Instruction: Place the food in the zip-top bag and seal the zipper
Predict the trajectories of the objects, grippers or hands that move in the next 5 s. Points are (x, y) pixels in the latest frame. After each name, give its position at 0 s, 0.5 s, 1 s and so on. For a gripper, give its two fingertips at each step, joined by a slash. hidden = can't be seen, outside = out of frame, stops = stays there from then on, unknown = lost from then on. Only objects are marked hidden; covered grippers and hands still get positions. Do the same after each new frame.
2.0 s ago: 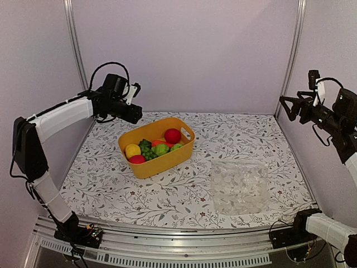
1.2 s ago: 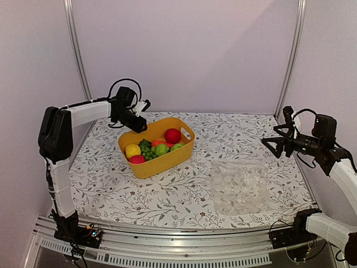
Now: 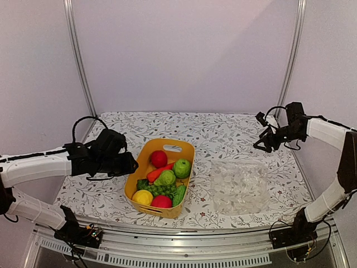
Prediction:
clear zip-top bag: (239, 187) (239, 187) (239, 187) (239, 179) (248, 147) (243, 144) (243, 148) (243, 148) (243, 145) (241, 132) (240, 136)
robot's left gripper: (132, 168)/(138, 166) (132, 158)/(141, 156) (139, 157)/(149, 158) (147, 157)/(157, 159) (163, 153)/(173, 156) (168, 152)/(178, 154) (168, 149)/(178, 152) (167, 149)/(178, 151) (169, 148)/(180, 150) (195, 143)/(208, 143) (227, 134)/(242, 131)
robot's right gripper: (254, 146)/(260, 137) (241, 158)/(243, 151) (241, 164)/(241, 160) (243, 162)/(243, 162) (264, 119)/(264, 119) (250, 167)/(252, 160) (252, 165)/(255, 157) (251, 170)/(254, 161) (253, 161)/(253, 160) (252, 130)/(252, 130) (246, 136)/(246, 136)

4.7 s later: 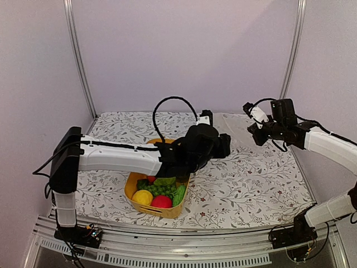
clear zip-top bag: (239, 132) (241, 138) (241, 139) (240, 137) (240, 139) (242, 142) (245, 140) (257, 130) (261, 127) (257, 132) (255, 136)
robot's left gripper: (214, 140)/(229, 138) (227, 139)/(241, 135) (227, 146)/(238, 142) (235, 157)/(249, 156) (232, 144)/(244, 139) (236, 146)/(236, 146) (236, 147)/(236, 147) (243, 147)/(257, 148) (185, 154)/(202, 159) (157, 159)/(175, 166) (158, 151)/(175, 156)
robot's right gripper: (248, 129)/(248, 129) (246, 136)/(246, 136) (250, 132)/(250, 132) (252, 132)/(252, 132) (250, 138)/(250, 138) (249, 140)/(254, 137) (261, 131)/(261, 131) (270, 127)/(270, 127) (277, 114)/(277, 114) (262, 131)/(262, 131) (261, 133)/(261, 133)

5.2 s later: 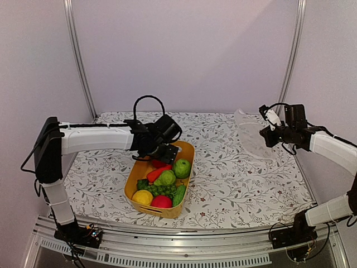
clear zip-top bag: (255, 136) (255, 136) (255, 136) (255, 136) (255, 137) (250, 140) (246, 143) stops
red tomato: (158, 159) (158, 159) (158, 159) (158, 154) (168, 150) (194, 147) (233, 147) (242, 144) (241, 143) (247, 152) (249, 156)
robot's left gripper: (156, 151)/(172, 157) (152, 154)/(169, 162) (152, 155)/(166, 162) (151, 152)/(165, 159) (158, 147)/(174, 153) (179, 147)/(195, 152) (230, 145)/(244, 151) (234, 144)/(249, 146) (229, 136)/(250, 139) (225, 118)/(247, 123) (228, 156)/(244, 156)
robot's right gripper: (260, 133)/(260, 133) (261, 133)/(261, 133) (260, 133)/(260, 133) (260, 135)/(260, 135) (259, 137)/(259, 137) (255, 139)/(255, 139) (249, 136)/(249, 136) (250, 137)/(250, 137) (252, 133)/(252, 133) stops

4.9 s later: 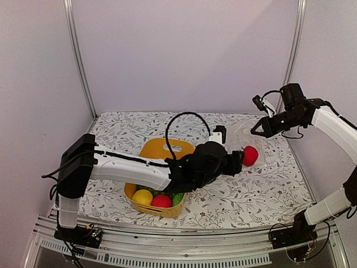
clear zip-top bag: (247, 145) (248, 145) (258, 137) (256, 135) (244, 144) (245, 144) (254, 121) (259, 136) (262, 131) (261, 147) (257, 150)
red tomato: (249, 156) (252, 156) (261, 150) (257, 153) (243, 163) (246, 159) (262, 130) (265, 145) (259, 145) (265, 145) (262, 148)
robot's left gripper: (227, 154)/(243, 154) (235, 152)/(235, 152) (255, 142)/(255, 142) (255, 125)/(255, 125) (243, 150)/(243, 150) (245, 132)/(245, 132) (244, 133)/(255, 127) (225, 142)/(246, 148) (165, 150)/(188, 158) (157, 162)/(178, 170) (170, 162)/(187, 168)
robot's right gripper: (252, 132)/(252, 132) (253, 133)/(253, 133) (268, 125)/(268, 125) (273, 118)/(274, 117) (258, 156)/(265, 151) (255, 151)/(262, 146) (268, 121)/(268, 121) (268, 133)/(268, 133) (274, 124)/(274, 124) (267, 144)/(267, 144) (262, 148)/(262, 148)

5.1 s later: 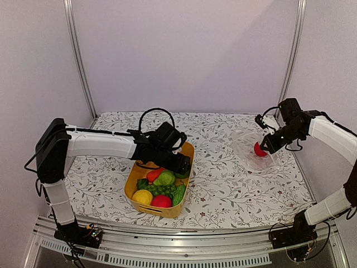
clear zip-top bag: (255, 151) (255, 151) (255, 151) (254, 152) (254, 152) (254, 152) (254, 150) (258, 143) (254, 151) (251, 157) (248, 159)
red tomato: (261, 149) (261, 149) (258, 151) (255, 155) hidden hidden (256, 160) (264, 149) (263, 153) (257, 159) (255, 161)
green apple: (182, 169) (181, 168) (175, 152) (205, 142) (248, 143) (249, 156) (244, 161) (249, 146) (245, 148) (242, 153) (239, 156)
robot's left gripper: (172, 163)/(189, 168) (175, 162)/(188, 166) (168, 145)/(182, 149) (200, 136)/(214, 145) (249, 138)/(263, 149) (237, 135)/(259, 147) (235, 127)/(258, 144) (174, 148)/(199, 161) (156, 156)/(181, 163) (148, 147)/(174, 158) (153, 160)/(175, 172)
robot's right gripper: (261, 148)/(261, 148) (260, 148)/(260, 148) (262, 145)/(262, 145) (263, 148)/(263, 148) (260, 143)/(260, 143) (260, 144)/(260, 144) (263, 137)/(263, 137) (269, 122)/(269, 122) (258, 142)/(258, 142) (258, 146)/(258, 146) (257, 146)/(257, 146)

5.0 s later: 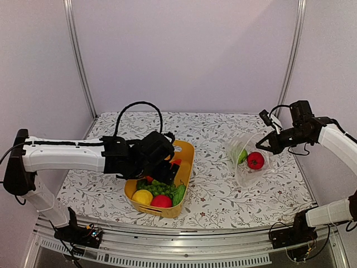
green apple: (239, 156) (237, 161) (237, 163) (237, 164) (237, 164) (237, 164) (237, 164) (237, 166) (237, 166) (237, 166) hidden
light green cabbage: (166, 178) (166, 178) (164, 178) (164, 177) (163, 176) (166, 167) (179, 158) (208, 152) (238, 151) (272, 158) (270, 166)
robot's left gripper: (153, 160)/(175, 172) (153, 166)/(172, 177) (160, 169)/(174, 180) (160, 173)/(172, 182) (163, 172)/(172, 180) (161, 162)/(171, 170) (173, 153)/(184, 161) (201, 146)/(212, 158) (230, 146)/(240, 160) (267, 151)/(275, 167) (268, 160)/(275, 175)

